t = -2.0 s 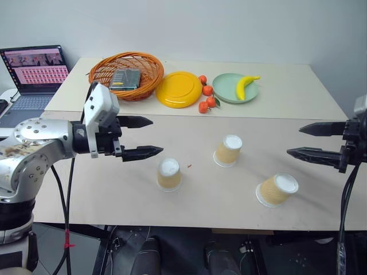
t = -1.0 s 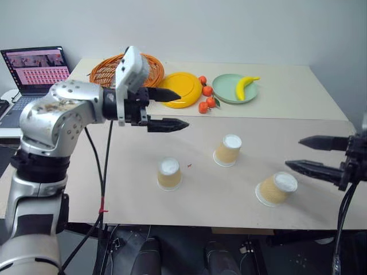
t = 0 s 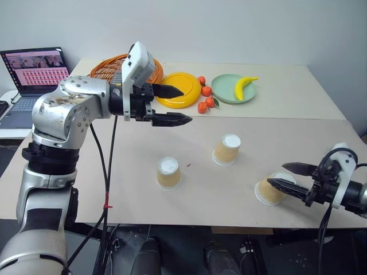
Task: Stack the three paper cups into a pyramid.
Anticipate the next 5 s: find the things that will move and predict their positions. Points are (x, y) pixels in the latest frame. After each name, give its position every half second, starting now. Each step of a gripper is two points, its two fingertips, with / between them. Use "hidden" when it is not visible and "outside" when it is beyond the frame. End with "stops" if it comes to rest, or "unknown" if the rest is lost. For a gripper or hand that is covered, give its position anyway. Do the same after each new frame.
tan paper cup: (276, 190) (275, 187) (265, 183) (225, 178) (210, 169) (200, 167) (199, 169) (197, 171) stops
left gripper: (184, 94)/(192, 119) (182, 93)/(191, 119) (182, 93)/(191, 118) (176, 95)/(187, 121) (164, 109)/(174, 134) (163, 114)/(174, 140) (163, 112)/(174, 138) (163, 110)/(174, 137) (167, 106)/(178, 133) (173, 106)/(183, 133) (171, 108)/(181, 135)
right gripper: (282, 166)/(267, 179) (283, 171)/(266, 186) (275, 168)/(259, 181) (234, 162)/(221, 179) (215, 153)/(204, 171) (205, 149)/(196, 170) (201, 152)/(193, 174) (197, 154)/(191, 178) (212, 142)/(206, 166) (258, 134)/(246, 152) (252, 132)/(241, 150)

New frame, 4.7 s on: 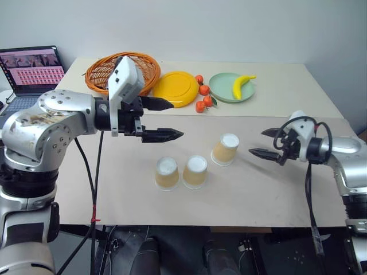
tan paper cup: (227, 151) (226, 150) (226, 149) (232, 147) (235, 162) (231, 168) (224, 173) (220, 175) stops
left gripper: (174, 106)/(183, 133) (170, 109)/(180, 136) (166, 112)/(177, 139) (165, 114)/(176, 141) (169, 114)/(179, 140) (172, 113)/(181, 140) (172, 113)/(181, 140) (172, 112)/(181, 139) (174, 110)/(182, 137) (172, 111)/(181, 137) (160, 118)/(170, 143)
right gripper: (261, 133)/(248, 150) (246, 132)/(236, 150) (232, 131)/(224, 150) (237, 129)/(229, 147) (240, 143)/(232, 163) (236, 149)/(228, 169) (229, 154)/(222, 174) (223, 157)/(216, 178) (222, 154)/(216, 177) (241, 147)/(234, 170) (266, 144)/(260, 166)

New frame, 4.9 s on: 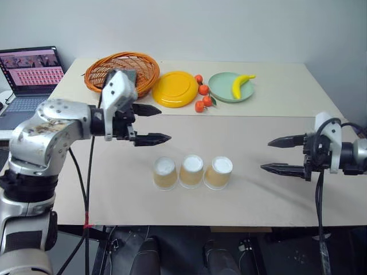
tan paper cup: (169, 174) (169, 174) (169, 174) (169, 174) (169, 174) (165, 159) (159, 133) (171, 118) (197, 133) (215, 145) (214, 152)
left gripper: (162, 112)/(171, 137) (151, 141)/(165, 164) (141, 171)/(159, 191) (150, 165)/(168, 184) (158, 157)/(177, 175) (157, 139)/(177, 155) (150, 114)/(172, 128) (164, 97)/(185, 112) (197, 110)/(214, 129) (218, 122)/(232, 142) (221, 131)/(232, 151)
right gripper: (267, 144)/(260, 166) (263, 144)/(257, 166) (260, 144)/(255, 165) (265, 139)/(262, 160) (266, 133)/(265, 156) (265, 130)/(263, 153) (265, 129)/(263, 152) (267, 133)/(264, 157) (274, 142)/(266, 166) (280, 148)/(270, 172) (284, 150)/(272, 174)

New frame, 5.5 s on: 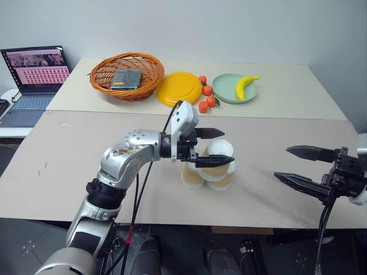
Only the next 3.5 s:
left gripper: (225, 134)/(235, 159) (224, 134)/(234, 158) (223, 131)/(233, 156) (223, 133)/(234, 158) (226, 134)/(236, 160) (233, 130)/(242, 157) (230, 109)/(240, 138) (175, 74)/(189, 100)
right gripper: (286, 150)/(274, 173) (284, 148)/(272, 171) (283, 142)/(270, 166) (284, 140)/(270, 163) (287, 139)/(273, 162) (291, 140)/(276, 162) (293, 139)/(278, 161) (297, 140)/(283, 162)

